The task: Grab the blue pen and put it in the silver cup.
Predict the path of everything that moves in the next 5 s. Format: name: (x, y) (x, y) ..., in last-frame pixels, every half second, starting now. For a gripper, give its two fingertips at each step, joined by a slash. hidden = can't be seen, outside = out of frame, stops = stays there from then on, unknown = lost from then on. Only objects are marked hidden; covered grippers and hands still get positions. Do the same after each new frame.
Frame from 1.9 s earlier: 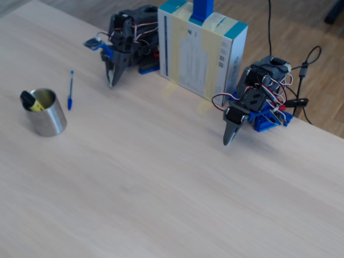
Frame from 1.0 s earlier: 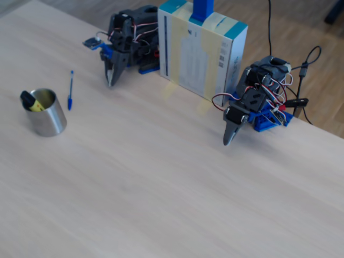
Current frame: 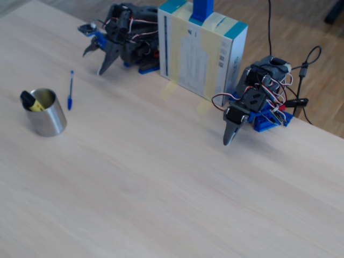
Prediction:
gripper: (97, 76)/(79, 68) (89, 69)/(69, 62) (75, 64)/(54, 59) (68, 74)/(47, 75) (71, 93)/(52, 96) (76, 97)/(57, 102) (86, 98)/(67, 103) (88, 95)/(69, 99) (88, 98)/(69, 101) (85, 98)/(66, 101) (82, 98)/(63, 99)

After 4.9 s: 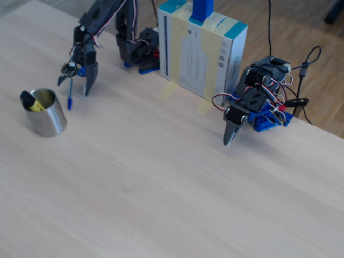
blue pen: (70, 91) (70, 91) (73, 92) (76, 93) (80, 93) (82, 92) (82, 89) (78, 86) (72, 82) (68, 73) (55, 50)
gripper: (82, 97)/(62, 99) (82, 98)/(62, 100) (82, 99)/(73, 99) (82, 98)/(73, 99) (82, 98)/(81, 98) (82, 98)/(81, 98) (81, 93)/(80, 93) (77, 90)/(76, 90) (69, 83)/(68, 82) (65, 69)/(63, 68) (53, 46)/(52, 44)

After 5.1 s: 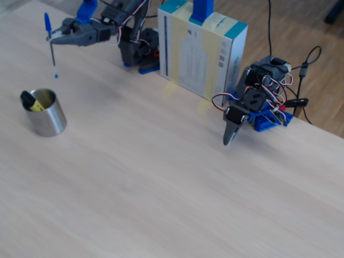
blue pen: (52, 45) (39, 38) (28, 46) (25, 59) (21, 71) (21, 84) (22, 93) (24, 98) (25, 101) (25, 103) (27, 105)
gripper: (48, 39)/(47, 38) (35, 33)/(34, 31) (23, 42)/(23, 40) (21, 51)/(21, 50) (16, 66)/(16, 65) (16, 81)/(15, 80) (18, 92)/(17, 90) (19, 96)/(18, 94) (21, 102)/(20, 101) (22, 106)/(21, 105) (22, 107)/(20, 104)

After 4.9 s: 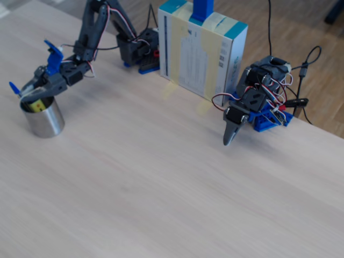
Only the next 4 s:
blue pen: (25, 103) (38, 116) stops
gripper: (22, 106)/(21, 105) (28, 112)/(18, 103) (32, 113)/(14, 98) (38, 96)/(19, 80) (60, 78)/(42, 63) (76, 81)/(59, 68) (98, 87)/(89, 83) (112, 87)/(110, 87) (110, 86)/(108, 86)

